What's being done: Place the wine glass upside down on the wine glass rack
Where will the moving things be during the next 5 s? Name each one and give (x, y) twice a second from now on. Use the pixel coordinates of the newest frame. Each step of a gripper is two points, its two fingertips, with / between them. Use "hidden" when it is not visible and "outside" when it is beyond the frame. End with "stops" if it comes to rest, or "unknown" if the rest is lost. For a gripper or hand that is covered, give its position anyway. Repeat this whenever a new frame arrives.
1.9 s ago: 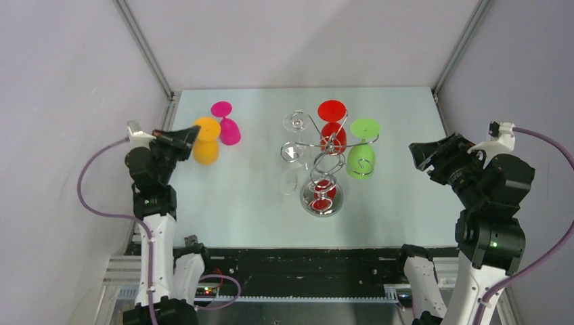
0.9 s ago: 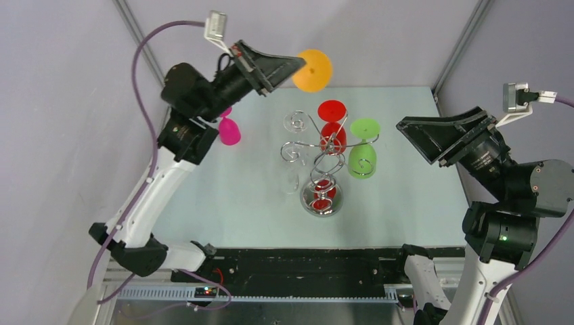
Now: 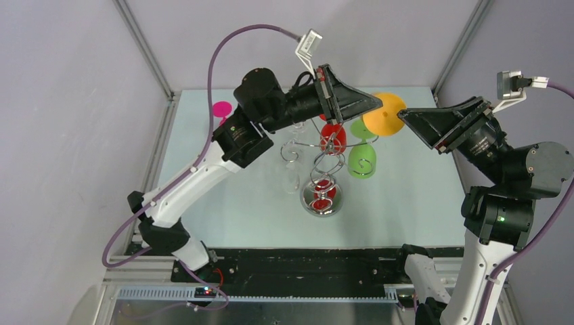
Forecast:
orange wine glass: (384, 114) (388, 115) (394, 113) (405, 122) (410, 156) (395, 179) (386, 170) (374, 164) (360, 162) (359, 166) (357, 170)
robot's left gripper: (382, 101)/(382, 101) (388, 101)/(388, 101) (385, 99)/(392, 103) (361, 93)/(371, 99) (264, 108)/(277, 113) (236, 129)/(254, 131) (231, 135)/(250, 136) stops
robot's right gripper: (401, 108)/(404, 107) (402, 108)/(402, 108) (404, 109)/(404, 109) (423, 110)/(423, 110) (416, 145)/(416, 145) (397, 167)/(397, 167) (392, 158)/(392, 158) (382, 149)/(382, 149) (367, 147)/(367, 147) (363, 151)/(363, 151) (363, 156)/(363, 156)

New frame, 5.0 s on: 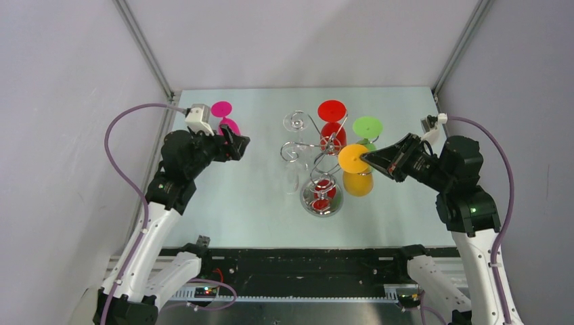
robot's left gripper: (227, 137)/(248, 138) (227, 137)/(248, 138) (227, 137)/(248, 138) (227, 137)/(248, 138) (227, 137)/(248, 138) (227, 137)/(248, 138) (222, 136)/(244, 135) (206, 149)/(214, 131) (209, 133)/(210, 114) (213, 122)/(212, 107) (214, 117)/(214, 106)
robot's right gripper: (363, 156)/(363, 156) (368, 160)/(368, 160) (376, 158)/(376, 158) (375, 155)/(375, 155) (373, 152)/(374, 154) (374, 149)/(378, 155) (377, 145)/(386, 157) (400, 148)/(410, 164) (400, 157)/(412, 172) stops

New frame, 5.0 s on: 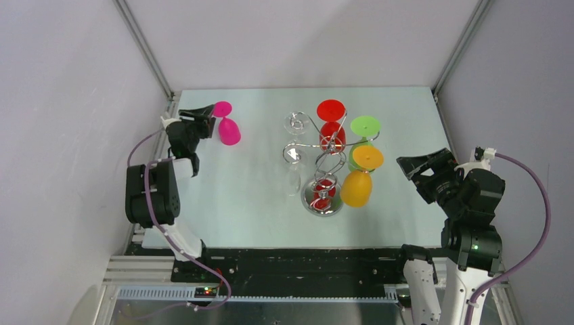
pink wine glass: (227, 125) (227, 125) (227, 125) (226, 124) (223, 118) (220, 121) (239, 153) (252, 168) (248, 144) (257, 80) (314, 77)
robot's left gripper: (214, 117)/(213, 105) (216, 113)/(216, 106) (217, 111)/(217, 107) (218, 109)/(218, 109) (211, 96)/(211, 96) (210, 109)/(210, 109) (239, 142)/(239, 142) (253, 160)/(253, 160) (242, 134)/(242, 134) (249, 66)/(249, 66) (322, 69)/(322, 69)
robot's right gripper: (400, 158)/(412, 174) (400, 158)/(412, 173) (400, 158)/(412, 174) (399, 159)/(412, 175) (402, 161)/(415, 176) (406, 162)/(420, 178) (410, 161)/(425, 177) (412, 162)/(427, 178) (414, 140)/(430, 154) (398, 105)/(414, 109) (366, 104)/(375, 100)

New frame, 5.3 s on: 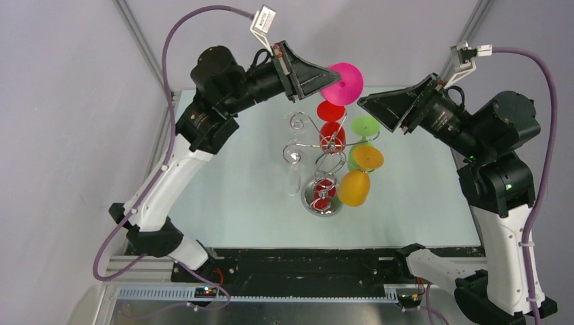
pink wine glass: (342, 84) (347, 87) (355, 92) (368, 93) (397, 107) (442, 166) (408, 197) (382, 202) (371, 194) (367, 194) (360, 195)
robot's left gripper: (339, 73)/(339, 73) (345, 77)/(345, 77) (355, 84)/(355, 84) (356, 83)/(358, 84) (342, 81)/(353, 87) (256, 105)/(270, 105) (235, 133)/(250, 130) (233, 136)/(249, 133) (232, 141)/(249, 138) stops
robot's right gripper: (361, 98)/(370, 95) (366, 91)/(372, 89) (367, 89)/(371, 88) (370, 89)/(370, 89) (415, 94)/(415, 94) (449, 163)/(449, 163) (410, 189)/(410, 189) (387, 194)/(387, 194) (382, 182)/(382, 182) (379, 183)/(379, 183) (375, 181)/(375, 181)

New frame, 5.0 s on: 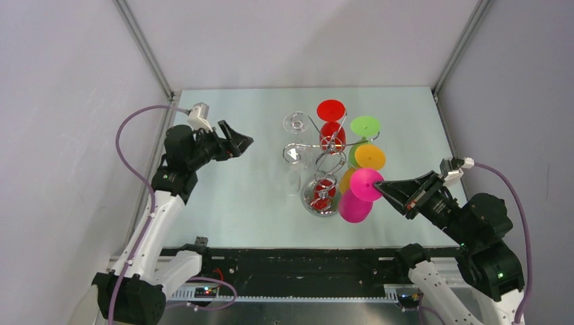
pink wine glass: (361, 196) (354, 189) (341, 186) (339, 179) (330, 174) (320, 177) (321, 185) (332, 188) (329, 193) (323, 192) (325, 192)
robot's right gripper: (375, 182)/(375, 182) (368, 173)/(368, 173) (348, 172)/(348, 172) (347, 164)/(347, 164) (337, 158)/(337, 158) (326, 163)/(326, 163) (329, 171)/(329, 171) (339, 176)/(339, 176) (340, 175)/(342, 178) (345, 173)/(350, 180) (366, 177)/(372, 186)

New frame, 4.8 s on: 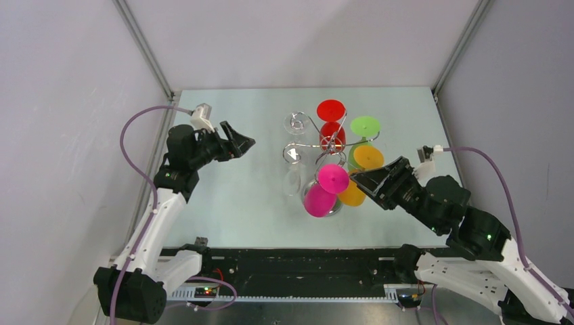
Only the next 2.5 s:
robot's right gripper: (351, 174)/(358, 183) (382, 179)/(390, 190) (410, 180)/(423, 195) (421, 164)/(439, 186) (419, 174)/(433, 197) (419, 177)/(435, 197)

